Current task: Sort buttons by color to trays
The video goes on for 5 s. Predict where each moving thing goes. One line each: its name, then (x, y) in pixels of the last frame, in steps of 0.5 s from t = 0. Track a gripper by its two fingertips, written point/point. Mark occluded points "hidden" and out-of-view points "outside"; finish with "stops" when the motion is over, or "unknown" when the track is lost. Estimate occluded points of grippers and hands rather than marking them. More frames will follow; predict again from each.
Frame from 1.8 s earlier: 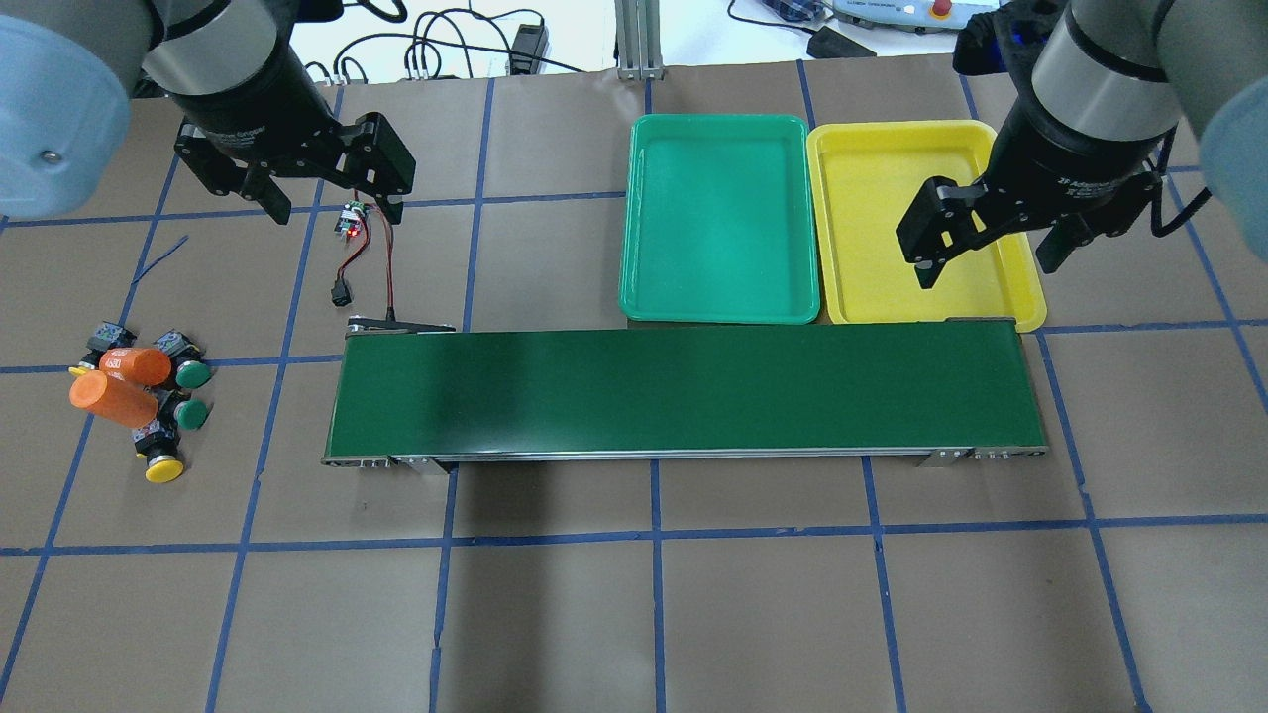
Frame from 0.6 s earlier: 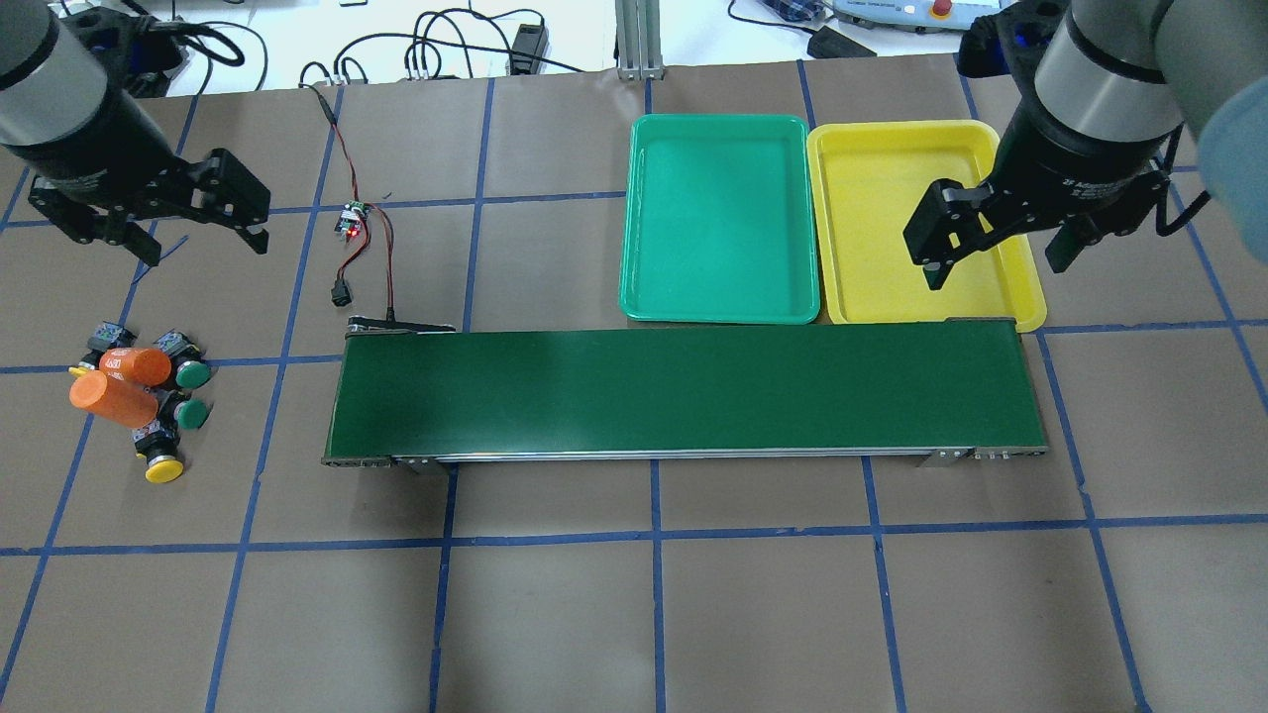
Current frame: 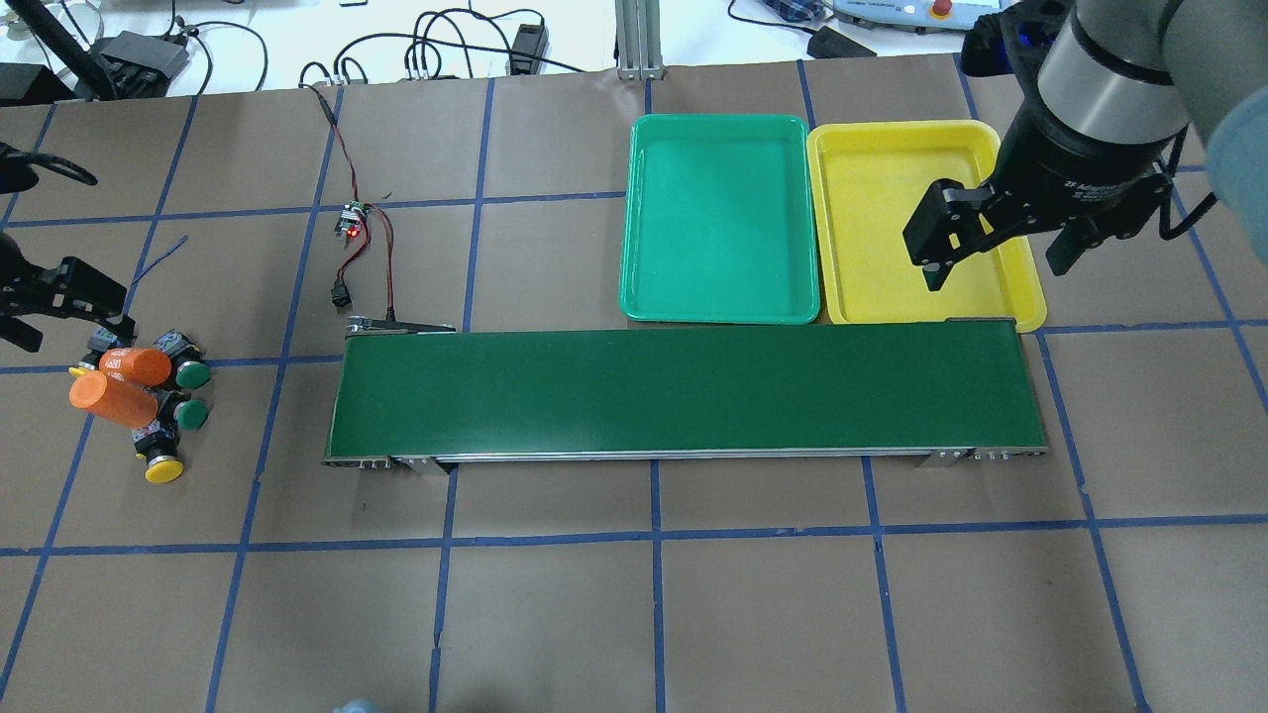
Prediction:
plain orange cylinder: (113, 398) (113, 398) (113, 398) (112, 395) (119, 382) (203, 367) (288, 351) (359, 352) (384, 375) (400, 382) (418, 378)
robot's left gripper: (42, 344)/(128, 332) (30, 403)/(104, 400) (57, 409)/(125, 405) (82, 406)/(135, 403) (90, 383)/(127, 383) (161, 350)/(199, 352) (275, 346)/(314, 346) (344, 346)/(382, 347) (363, 375)/(401, 377) (352, 382)/(409, 386) (301, 360)/(381, 363)

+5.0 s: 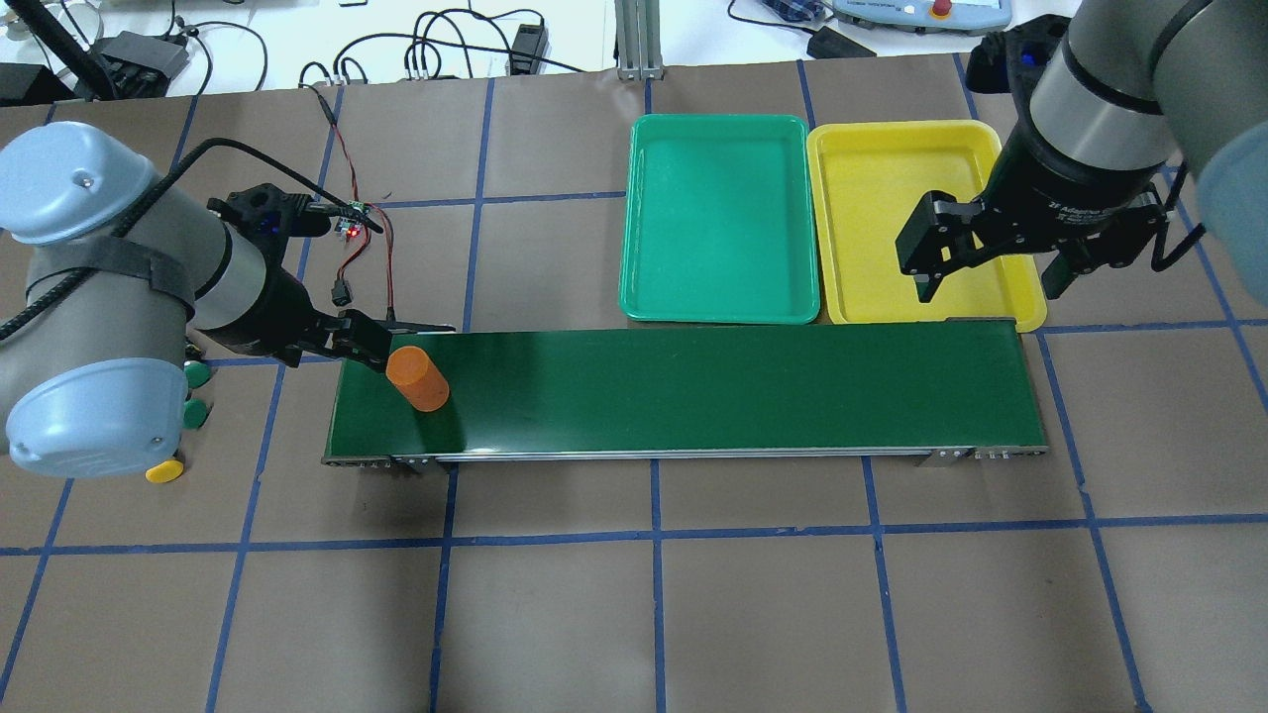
plain orange cylinder: (418, 378) (434, 378) (449, 378) (465, 378) (479, 378) (495, 378) (510, 376) (525, 376) (541, 376) (556, 376) (573, 376)
yellow push button: hidden hidden hidden (101, 353) (101, 353) (101, 353) (101, 353) (100, 351) (92, 330) (115, 298) (245, 316)
robot's left gripper: (302, 360)/(381, 363) (197, 360)/(274, 357) (166, 349)/(235, 362) (151, 332)/(208, 357) (77, 310)/(137, 329) (37, 341)/(95, 356) (40, 369)/(93, 385) (66, 378)/(98, 388) (51, 363)/(75, 371) (78, 317)/(99, 332) (206, 321)/(212, 347)
robot's right gripper: (925, 292)/(1041, 289) (924, 291)/(1040, 292) (925, 290)/(1041, 291) (928, 297)/(1044, 298) (928, 300)/(1044, 301) (924, 298)/(1040, 299) (924, 297)/(1040, 299) (927, 300)/(1043, 301) (924, 314)/(1039, 315) (924, 322)/(1039, 323) (924, 325)/(1038, 326)

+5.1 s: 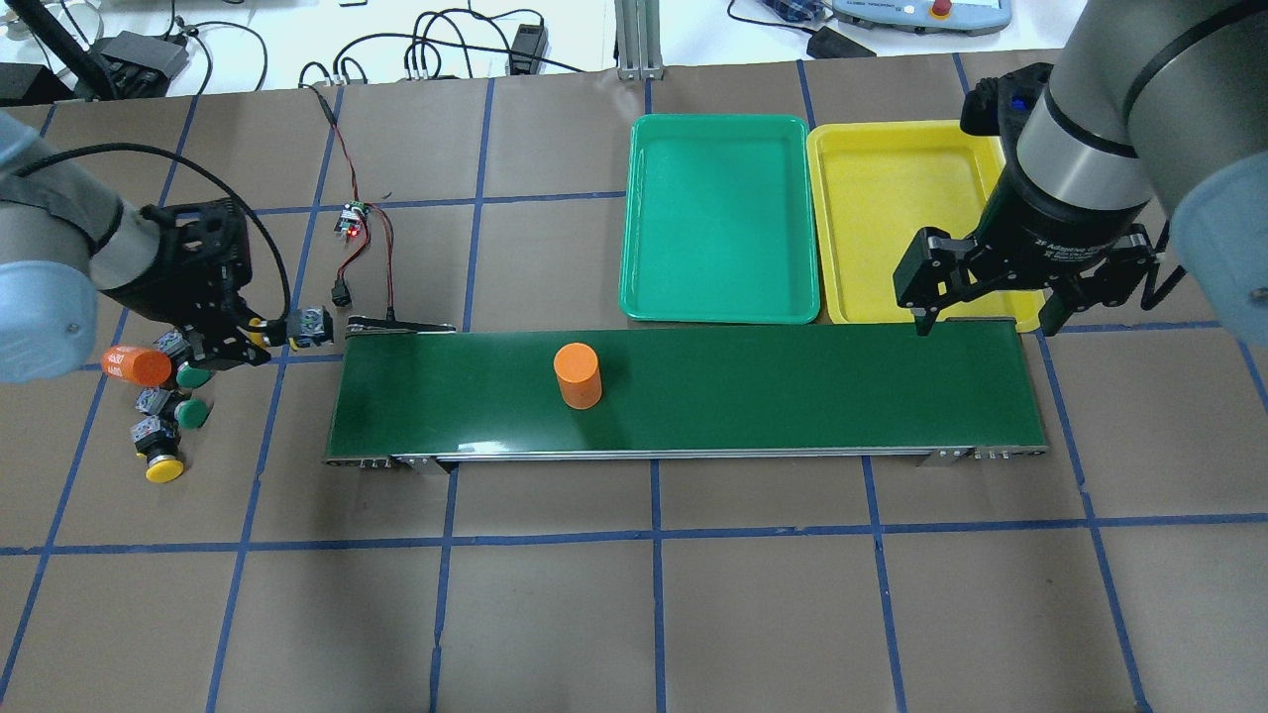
plain orange cylinder: (578, 376) (591, 376) (609, 376) (625, 376) (642, 376) (658, 376) (674, 374) (690, 374) (706, 374) (725, 374) (739, 372)
yellow push button: (291, 329) (391, 362) (443, 382) (457, 381) (472, 380) (488, 380) (503, 380) (519, 379) (534, 378) (552, 378) (567, 378)
orange cylinder marked 4680: (137, 366) hidden (137, 366) hidden (137, 366) (137, 366) (137, 366) (142, 355) (148, 341) (252, 337) (391, 343)
green push button: (182, 358) hidden hidden hidden (182, 358) (183, 358) (184, 358) (191, 348) (198, 337) (198, 337) hidden
robot's left gripper: (256, 331)/(259, 359) (369, 355)/(368, 387) (411, 360)/(408, 402) (370, 334)/(370, 404) (210, 304)/(215, 370) (132, 294)/(124, 351) (134, 331)/(122, 383) (152, 341)/(144, 374) (145, 328)/(137, 362) (251, 325)/(243, 360) (392, 326)/(390, 363)

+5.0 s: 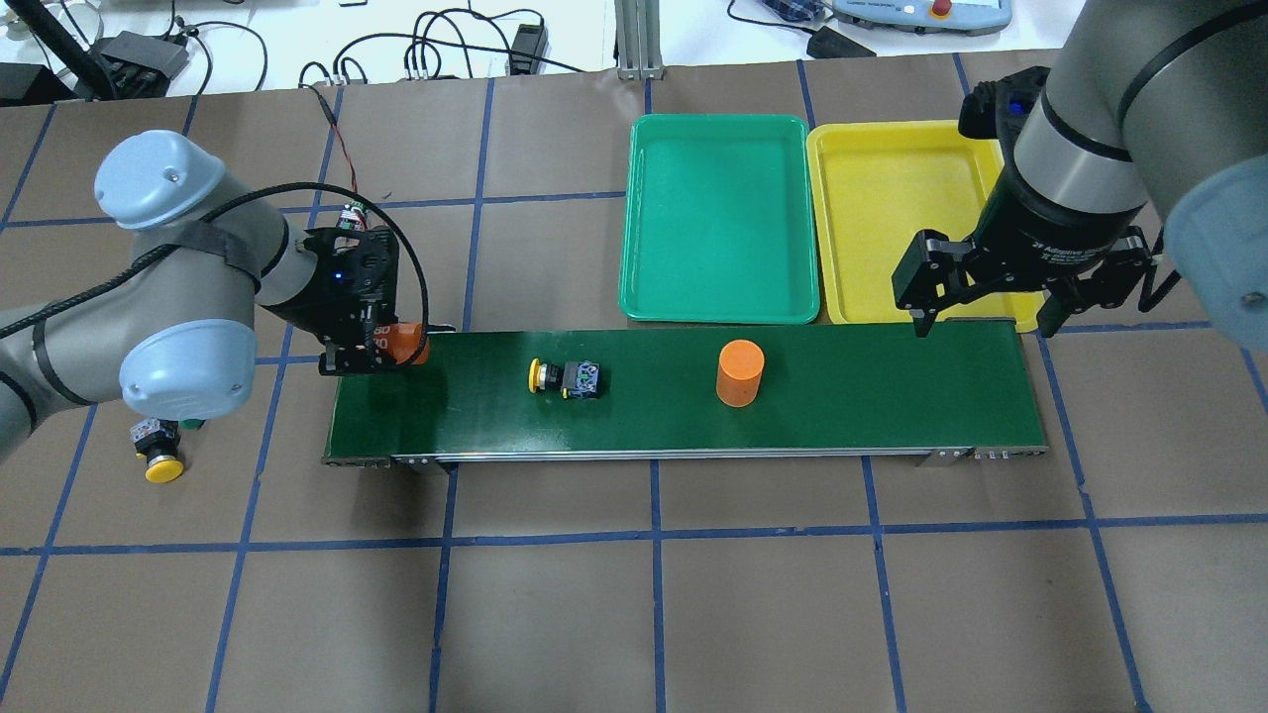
plain orange cylinder: (739, 372) (756, 372) (774, 372) (791, 372) (808, 371) (824, 370) (840, 370) (856, 370) (871, 370) (888, 370) (904, 370)
yellow push button: (567, 378) (583, 378) (598, 377) (614, 376) (630, 376) (646, 376) (661, 376) (676, 376) (691, 376) (705, 376) (719, 374)
orange cylinder marked 4680: (390, 343) (426, 362) (462, 382) (487, 389) (502, 384) (517, 378) (532, 380) (547, 381) (562, 382) (576, 382) (591, 382)
green push button: hidden hidden hidden hidden hidden (198, 337) (197, 333) (195, 330) (193, 324) (270, 326) (382, 348)
robot's left gripper: (391, 326)/(389, 363) (452, 344)/(453, 382) (448, 348)/(455, 407) (322, 319)/(344, 379) (204, 321)/(240, 373) (166, 275)/(167, 340) (187, 293)/(158, 350) (203, 307)/(178, 355) (200, 304)/(185, 335) (259, 302)/(251, 336) (382, 319)/(383, 355)
robot's right gripper: (922, 327)/(1036, 328) (922, 328)/(1036, 329) (922, 329)/(1036, 330) (920, 326)/(1034, 331) (927, 302)/(1038, 346) (933, 290)/(1027, 359) (933, 293)/(1018, 367) (911, 296)/(985, 374) (879, 291)/(938, 374) (842, 314)/(892, 394) (818, 311)/(859, 383)

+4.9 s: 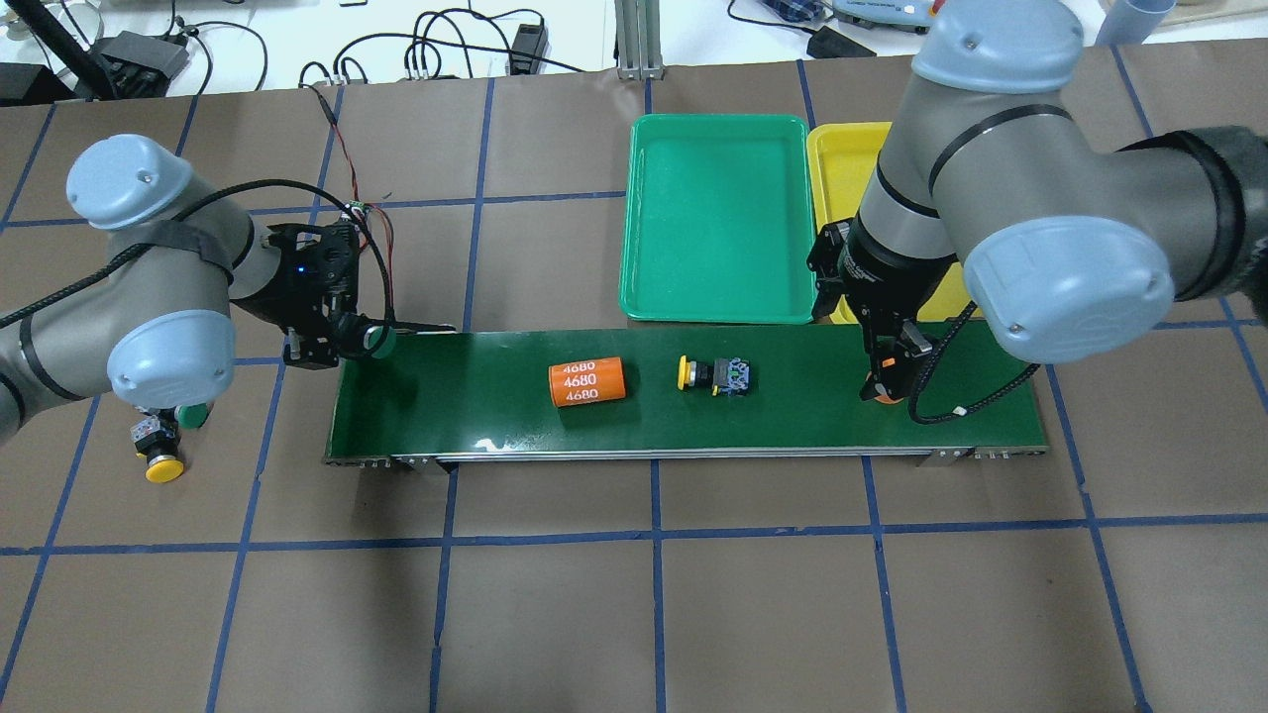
plain orange cylinder: (900, 370) (914, 369) (929, 368) (947, 368) (964, 368) (979, 368) (994, 367) (1011, 366) (1027, 366) (1041, 378) (1055, 391)
yellow push button: (715, 374) (730, 374) (745, 374) (760, 374) (773, 378) (790, 398) (801, 382) (845, 323) (912, 246) (924, 252) (932, 263)
orange cylinder marked 4680: (586, 382) (602, 382) (617, 382) (631, 382) (647, 382) (663, 382) (678, 381) (693, 380) (709, 380) (724, 380) (739, 379)
green push button: (361, 337) (436, 377) (489, 399) (500, 392) (515, 392) (531, 392) (545, 391) (560, 390) (574, 390) (589, 390) (604, 390)
green push button: (172, 408) hidden hidden (172, 408) (172, 408) (172, 408) (171, 405) (178, 391) (190, 370) (284, 373) (383, 378)
robot's left gripper: (350, 316)/(348, 352) (444, 347)/(448, 383) (444, 365)/(458, 421) (293, 342)/(325, 396) (177, 355)/(191, 414) (198, 374)/(191, 427) (203, 379)/(194, 431) (202, 387)/(196, 425) (214, 371)/(211, 394) (309, 318)/(305, 342) (437, 349)/(438, 374)
robot's right gripper: (825, 316)/(868, 391) (806, 310)/(840, 379) (789, 318)/(816, 384) (771, 336)/(793, 400) (773, 364)/(796, 427) (780, 381)/(803, 437) (789, 386)/(802, 413) (823, 312)/(838, 340) (901, 239)/(919, 265) (928, 231)/(946, 255) (926, 228)/(958, 269)

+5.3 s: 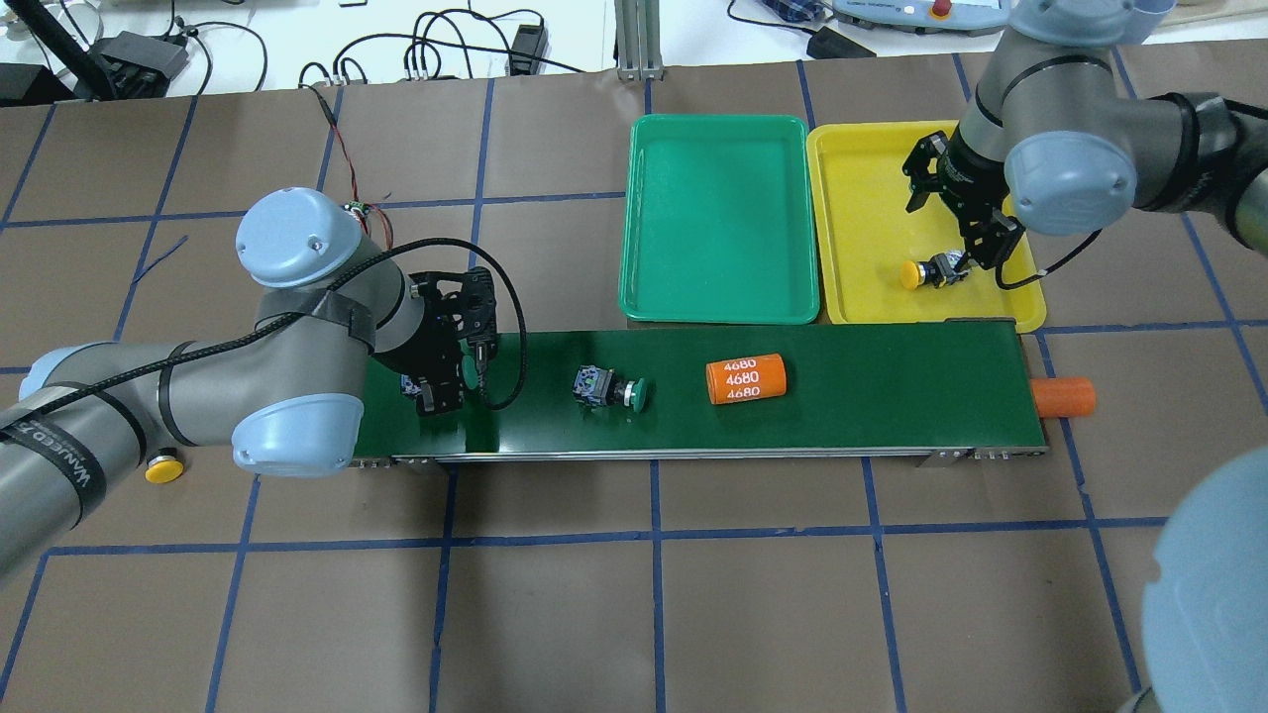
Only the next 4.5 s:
orange cylinder marked 4680: (747, 378) (763, 378) (778, 378) (795, 378) (811, 378) (828, 378) (845, 377) (862, 376) (879, 376) (895, 376)
green push button: (612, 390) (627, 388) (643, 388) (658, 388) (673, 388) (689, 388) (705, 387) (721, 386) (738, 386) (751, 379)
green push button: (438, 380) (470, 380) (484, 380) (499, 380) (514, 380) (530, 380) (546, 380) (562, 380) (578, 378) (592, 378)
yellow push button: (158, 452) (158, 452) (158, 452) (158, 452) (158, 452) (173, 433) (199, 400) (270, 369) (430, 342) (468, 368)
robot's left gripper: (463, 366)/(465, 392) (427, 324)/(441, 381) (258, 332)/(270, 390) (155, 404)/(142, 472) (155, 420)/(121, 482) (167, 422)/(140, 470) (160, 410)/(145, 443) (262, 339)/(253, 373) (420, 329)/(422, 364) (452, 331)/(457, 380)
robot's right gripper: (917, 209)/(960, 265) (871, 211)/(914, 278) (809, 254)/(848, 326) (808, 279)/(844, 354) (796, 304)/(821, 380) (769, 314)/(793, 386) (742, 332)/(763, 400) (736, 346)/(756, 411) (736, 350)/(756, 412) (741, 367)/(753, 395)

